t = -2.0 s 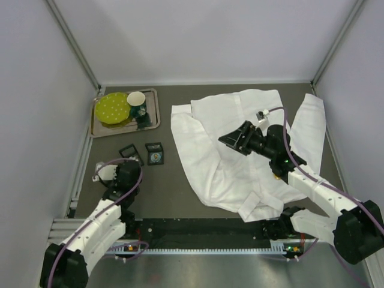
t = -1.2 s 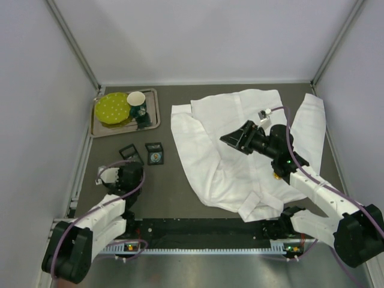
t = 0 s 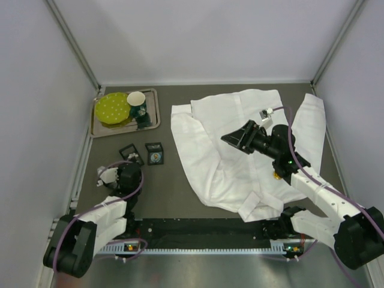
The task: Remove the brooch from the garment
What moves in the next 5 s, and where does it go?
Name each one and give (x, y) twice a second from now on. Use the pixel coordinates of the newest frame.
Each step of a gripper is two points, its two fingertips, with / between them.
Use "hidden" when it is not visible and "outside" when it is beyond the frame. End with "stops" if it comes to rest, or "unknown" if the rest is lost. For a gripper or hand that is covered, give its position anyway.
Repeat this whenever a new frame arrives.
robot's left gripper: (133, 158)/(133, 158) (133, 160)/(133, 160) (133, 161)/(133, 161) (134, 162)/(134, 162) (134, 163)/(134, 162) (134, 167)/(133, 161) (135, 169)/(133, 157) (130, 166)/(131, 151) (123, 155)/(132, 143) (156, 121)/(168, 117) (233, 138)/(240, 140)
robot's right gripper: (223, 137)/(229, 141) (223, 138)/(229, 142) (223, 138)/(229, 142) (223, 138)/(229, 142) (224, 138)/(230, 142) (224, 138)/(230, 142) (224, 138)/(230, 142) (225, 138)/(230, 143) (226, 149)/(234, 152) (237, 159)/(247, 163) (271, 157)/(278, 166)

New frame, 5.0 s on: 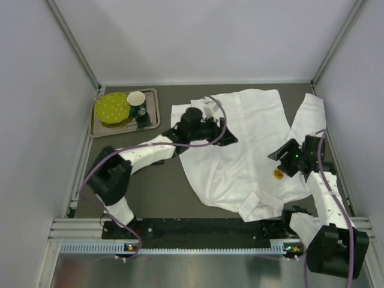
robot's left gripper: (229, 137)/(237, 139) (274, 158)/(277, 161) (278, 167)/(281, 168) (278, 168)/(280, 169) (278, 168)/(280, 169) (277, 168)/(280, 169) (279, 168)/(281, 170) (278, 167)/(281, 170) (274, 161)/(281, 167) (275, 156)/(278, 159) (270, 163)/(272, 166)
robot's right gripper: (270, 157)/(277, 166) (282, 169)/(286, 177) (285, 173)/(287, 178) (283, 174)/(285, 177) (281, 176)/(282, 178) (280, 174)/(282, 177) (280, 174)/(281, 177) (280, 174)/(280, 174) (279, 171)/(280, 173) (279, 170)/(280, 173) (279, 167)/(280, 170)

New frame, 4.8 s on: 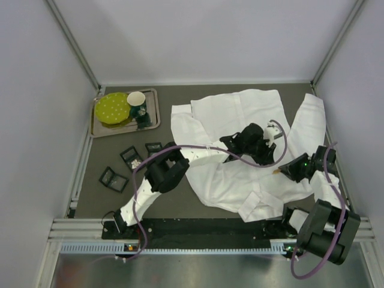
robot's left gripper: (272, 160)/(274, 162) (272, 167)/(275, 171) (274, 169)/(277, 172) (276, 169)/(278, 172) (276, 169)/(278, 172) (274, 165)/(277, 169) (275, 165)/(278, 170) (275, 165)/(278, 169) (275, 165)/(278, 169) (278, 164)/(280, 167) (280, 163)/(281, 164)

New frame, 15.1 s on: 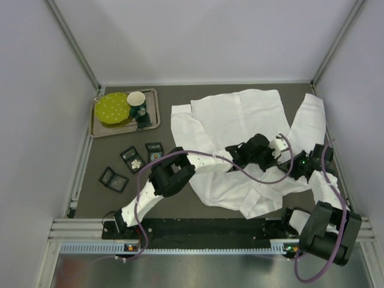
robot's right gripper: (278, 165)/(278, 166) (279, 163)/(280, 164) (277, 163)/(277, 164) (276, 161)/(277, 162) (277, 159)/(277, 160) (276, 161)/(277, 162) (275, 160)/(276, 161) (276, 158)/(278, 162) (276, 163)/(278, 166) (281, 158)/(284, 162) (281, 158)/(285, 163)

